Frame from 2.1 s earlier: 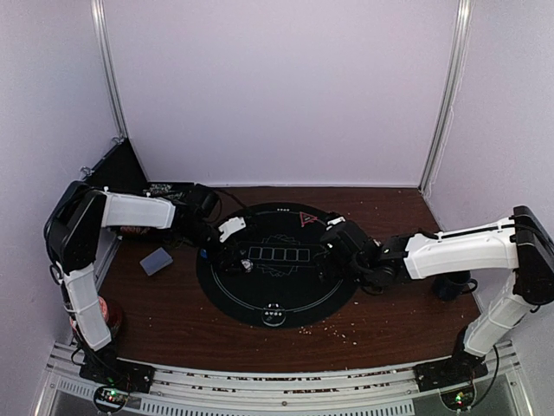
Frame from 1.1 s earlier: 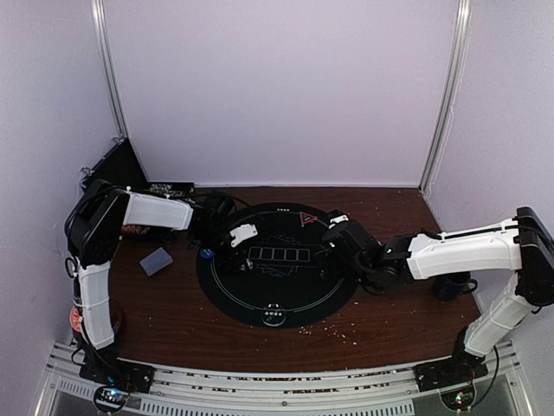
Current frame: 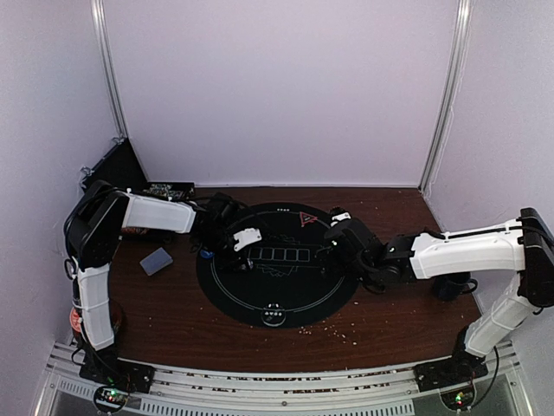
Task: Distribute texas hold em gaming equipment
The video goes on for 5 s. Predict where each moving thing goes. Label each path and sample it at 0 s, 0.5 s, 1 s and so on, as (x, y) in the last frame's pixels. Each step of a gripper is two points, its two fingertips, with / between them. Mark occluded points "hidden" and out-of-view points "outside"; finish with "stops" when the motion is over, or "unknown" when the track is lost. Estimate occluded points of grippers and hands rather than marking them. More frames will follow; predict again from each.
white poker chip stack: (247, 265) (235, 247) (221, 226) (216, 230) (212, 235) stops
left gripper: (250, 261)/(244, 270) (239, 243)/(232, 253) (227, 223)/(218, 232) (221, 227)/(212, 235) (216, 232)/(208, 240) (216, 232)/(208, 241) (217, 232)/(207, 242) (219, 230)/(206, 242) (222, 220)/(209, 232) (222, 235)/(207, 246) (222, 250)/(206, 261)
right gripper: (322, 253)/(325, 274) (322, 253)/(325, 273) (322, 252)/(325, 273) (322, 252)/(325, 273) (322, 252)/(325, 273) (322, 252)/(325, 273) (322, 252)/(325, 273) (324, 250)/(328, 271) (340, 236)/(343, 258) (348, 231)/(350, 251) (357, 227)/(357, 244)

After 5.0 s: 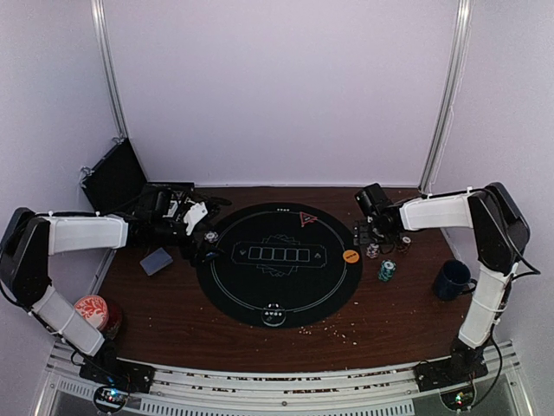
right gripper: (357, 227)/(357, 244) (361, 232)/(362, 250) (365, 238)/(366, 253) (367, 241)/(367, 253) (367, 239)/(367, 250) (367, 232)/(367, 243) (346, 241)/(347, 253) (343, 265)/(345, 277) (347, 266)/(349, 279) (345, 263)/(347, 278) (344, 259)/(346, 275)

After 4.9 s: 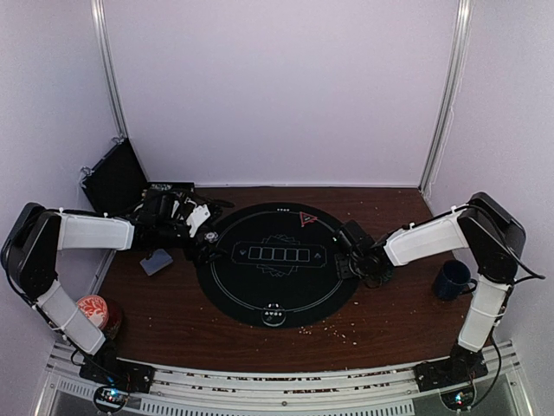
right gripper: (343, 261)/(345, 277) (351, 245)/(352, 261) (358, 228)/(360, 246) (363, 232)/(364, 249) (363, 236)/(365, 253) (365, 240)/(365, 254) (365, 242)/(366, 255) (365, 243)/(366, 255) (366, 242)/(366, 255) (364, 242)/(365, 254) (354, 243)/(355, 255)

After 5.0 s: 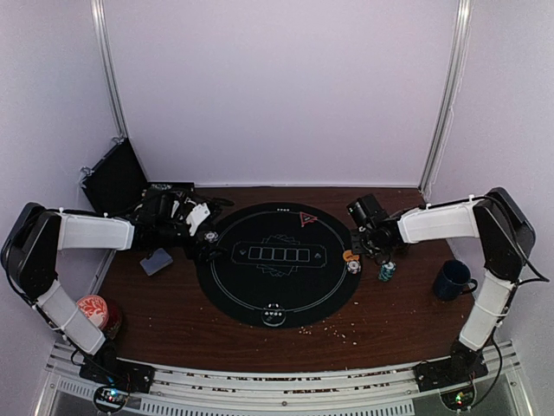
left gripper: (226, 250)/(209, 261) (217, 238)/(205, 250) (215, 233)/(204, 245) stops
right gripper: (357, 242)/(357, 254) (291, 266)/(289, 276) (260, 293)/(254, 303) (259, 314)/(252, 324) (261, 317)/(255, 328) (260, 316)/(254, 327) (255, 312)/(248, 322) (255, 312)/(248, 322) (255, 311)/(248, 322) (258, 310)/(247, 322) (281, 291)/(273, 306)

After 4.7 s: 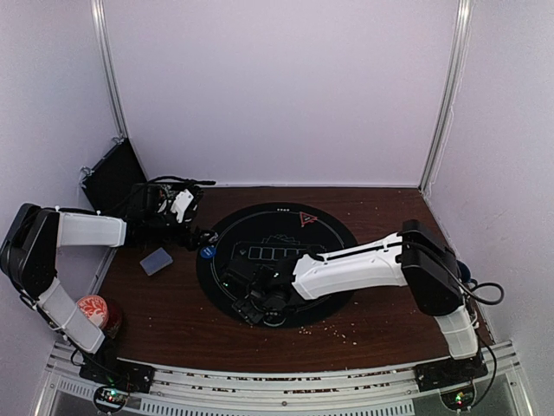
right gripper: (260, 309)/(247, 322) (292, 283)/(286, 298) (324, 257)/(325, 273) (339, 247)/(343, 264) (340, 248)/(345, 265) (341, 249)/(346, 266) (342, 251)/(346, 267) (342, 251)/(346, 267) (352, 236)/(355, 253) (372, 232)/(372, 252) (377, 245)/(378, 265)

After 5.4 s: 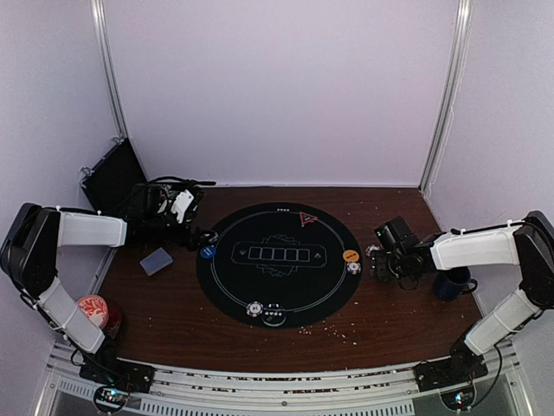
green poker chip stack: (389, 266) (389, 266) (389, 266) (389, 265) (390, 262) hidden hidden hidden hidden (251, 257) (251, 257)
left gripper: (215, 233)/(204, 245) (215, 233)/(204, 245) (215, 233)/(204, 245) (215, 233)/(204, 245) (213, 232)/(203, 244) (206, 226)/(193, 240) (200, 220)/(186, 234) (208, 223)/(193, 236) (225, 231)/(209, 242) (236, 237)/(219, 246) (235, 237)/(217, 245)
right gripper: (375, 257)/(377, 277) (378, 258)/(380, 279) (380, 261)/(381, 279) (381, 262)/(382, 277) (370, 254)/(371, 268) (294, 241)/(297, 253) (250, 251)/(255, 263) (261, 253)/(267, 270) (297, 253)/(304, 272) (323, 248)/(329, 271) (329, 234)/(332, 262)

